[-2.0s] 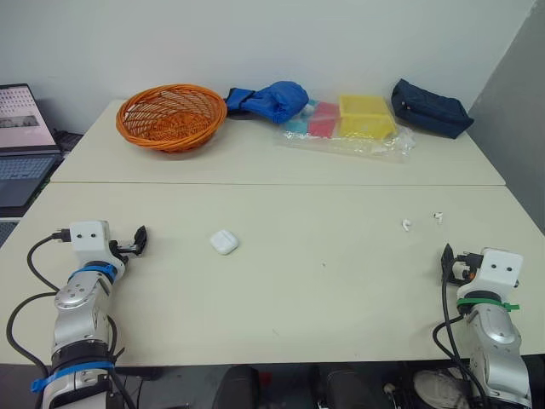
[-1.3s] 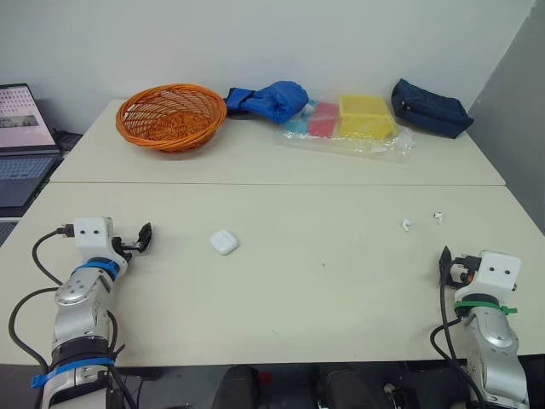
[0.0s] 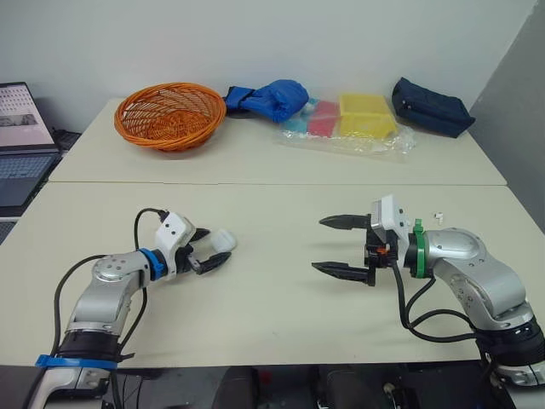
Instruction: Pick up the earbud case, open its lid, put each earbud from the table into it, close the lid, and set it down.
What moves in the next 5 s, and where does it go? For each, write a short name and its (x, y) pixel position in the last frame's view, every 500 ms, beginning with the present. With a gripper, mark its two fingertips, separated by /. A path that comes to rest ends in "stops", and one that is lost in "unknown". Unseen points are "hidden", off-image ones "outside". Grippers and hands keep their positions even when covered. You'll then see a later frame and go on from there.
white earbud case: (224, 242) (223, 240) (235, 195) (284, 181) (286, 187) (289, 185) (290, 181) (290, 203) (286, 201) stops
left gripper: (232, 253)/(210, 231) (232, 250)/(214, 231) (244, 209)/(231, 182) (282, 199)/(286, 162) (285, 203)/(290, 168) (289, 202)/(292, 167) (288, 206)/(288, 159) (270, 204)/(282, 161) (273, 206)/(284, 172) (276, 208)/(286, 183) (279, 206)/(283, 189)
right gripper: (311, 264)/(318, 222) (314, 261)/(321, 219) (300, 238)/(312, 205) (272, 202)/(290, 185) (265, 199)/(287, 184) (273, 197)/(289, 187) (275, 193)/(290, 184) (278, 212)/(293, 199) (276, 211)/(290, 197) stops

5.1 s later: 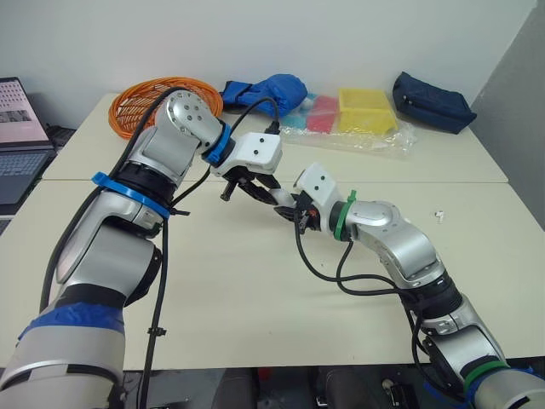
white earbud case: (283, 199) (284, 199) (287, 200) (290, 201) (292, 202) (294, 200) (273, 187) (268, 180) (268, 177) (269, 179) (273, 188)
white earbud: (406, 225) hidden hidden hidden (406, 225) (406, 225) hidden hidden hidden hidden (464, 287)
left gripper: (279, 205)/(282, 190) (280, 205)/(281, 190) (285, 208)/(283, 194) (290, 211)/(286, 198) (294, 213)/(288, 201) (296, 214)/(289, 202) (279, 200)/(270, 190) (274, 194)/(265, 184) (273, 190)/(264, 180) (274, 191)/(265, 182) (278, 201)/(269, 192)
right gripper: (273, 209)/(287, 194) (278, 221)/(293, 191) (285, 216)/(299, 184) (292, 212)/(305, 176) (299, 207)/(311, 169) (302, 196)/(316, 162) (372, 209)/(401, 192) (393, 216)/(418, 206) (397, 221)/(414, 215) (415, 241)/(424, 235) (451, 284)/(455, 274)

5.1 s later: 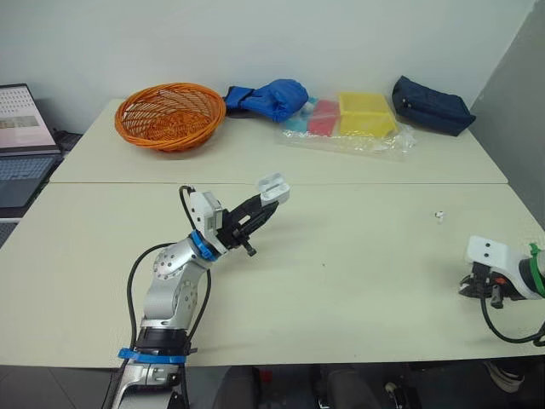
white earbud case: (273, 190) (277, 191) (277, 192) (277, 192) (278, 192) (278, 194) (279, 191) (282, 186) (284, 181) stops
white earbud: (464, 287) (472, 290) (473, 290) (477, 292) (478, 294) (473, 293) (429, 261) (359, 209) (288, 158) (285, 164) (283, 170)
left gripper: (278, 203)/(270, 194) (282, 204)/(273, 195) (283, 204)/(273, 196) (283, 204)/(274, 196) (283, 205)/(274, 196) (283, 206)/(274, 197) (285, 203)/(276, 194) (288, 197)/(280, 189) (292, 192)/(284, 183) stops
right gripper: (458, 292)/(462, 282) (467, 295)/(469, 285) (468, 296)/(470, 286) (471, 299)/(475, 286) (472, 301)/(476, 286) (469, 298)/(473, 288) (425, 266)/(430, 258) (353, 212)/(360, 206) (280, 159)/(290, 154) (278, 166)/(287, 160) (276, 172)/(285, 166)

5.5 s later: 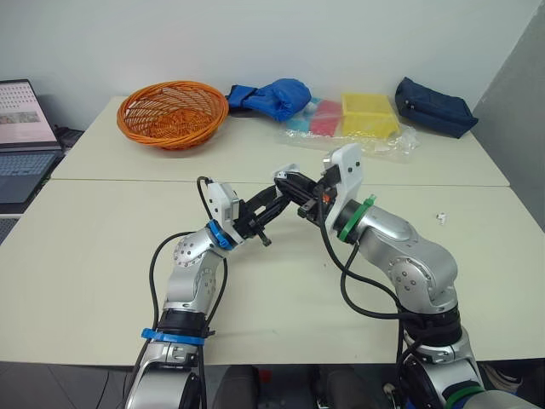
white earbud case: (287, 180) (285, 177) (284, 174) (269, 171) (261, 175) (262, 174) (263, 174) (267, 177) stops
white earbud: (280, 176) (282, 236) (284, 297) (280, 293) (279, 294) (287, 291) (294, 287) (377, 264) (402, 269) (407, 271) (407, 271)
left gripper: (293, 194)/(285, 184) (291, 190)/(283, 180) (290, 186)/(281, 176) (274, 184)/(266, 175) (267, 187)/(257, 179) (268, 187)/(258, 179) (269, 187)/(260, 178) (273, 190)/(264, 181) stops
right gripper: (274, 179)/(283, 172) (281, 169)/(295, 158) (288, 158)/(308, 145) (310, 235)/(322, 214) (292, 299)/(295, 273) (292, 295)/(294, 278) (291, 291)/(292, 283) (372, 267)/(379, 261) (396, 269)/(410, 268) (409, 251)/(436, 245) (412, 257)/(428, 246)

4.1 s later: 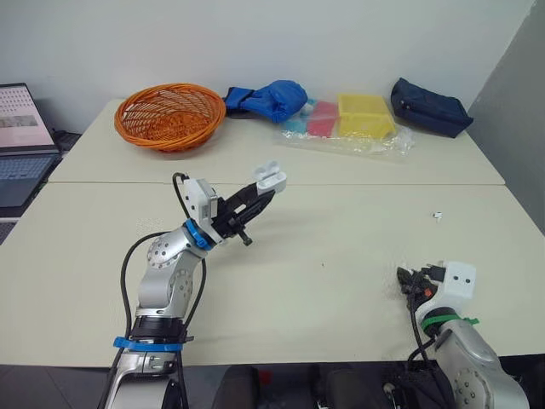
white earbud case: (270, 178) (268, 180) (269, 180) (269, 181) (269, 181) (271, 181) (276, 182) (279, 183) stops
white earbud: (404, 270) (407, 271) (407, 271) (407, 271) (410, 273) (424, 282) (425, 290) (424, 294) (426, 293) (429, 290) (432, 287)
left gripper: (275, 192)/(267, 182) (273, 193)/(265, 184) (274, 194)/(265, 184) (275, 194)/(265, 185) (275, 194)/(266, 185) (277, 194)/(268, 184) (282, 194)/(273, 185) (284, 196)/(276, 187) stops
right gripper: (398, 268)/(413, 269) (411, 247)/(442, 239) (412, 260)/(424, 247) (413, 272)/(406, 256) (415, 283)/(396, 266) (424, 289)/(416, 278) (421, 294)/(420, 286) (417, 299)/(419, 286) (421, 296)/(424, 281) (426, 289)/(431, 275) (431, 281)/(437, 269)

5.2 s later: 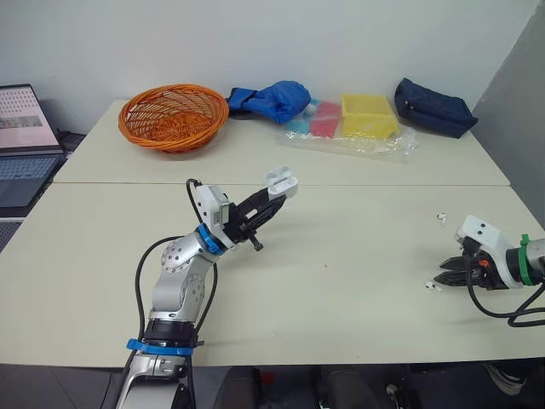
white earbud case: (281, 183) (282, 184) (282, 185) (282, 185) (282, 185) (282, 186) (282, 187) (282, 189) (283, 191) (286, 195) (289, 198)
white earbud: (433, 285) (433, 285) (433, 285) (433, 285) (432, 276) (432, 276) (431, 276) (429, 275) (435, 278) (469, 292) (496, 302)
left gripper: (286, 196)/(278, 187) (287, 197)/(278, 188) (287, 198)/(278, 188) (287, 198)/(278, 188) (287, 198)/(278, 189) (287, 199)/(278, 189) (287, 200)/(278, 191) (287, 202)/(278, 192) (288, 204)/(279, 194) (291, 207)/(282, 198) (293, 210)/(284, 201)
right gripper: (433, 279)/(439, 267) (432, 284)/(438, 272) (434, 282)/(440, 270) (432, 289)/(437, 276) (433, 280)/(439, 268) (433, 282)/(436, 267) (431, 281)/(431, 268) (429, 281)/(427, 270) (433, 283)/(430, 274) (466, 297)/(466, 287) (492, 308)/(494, 298)

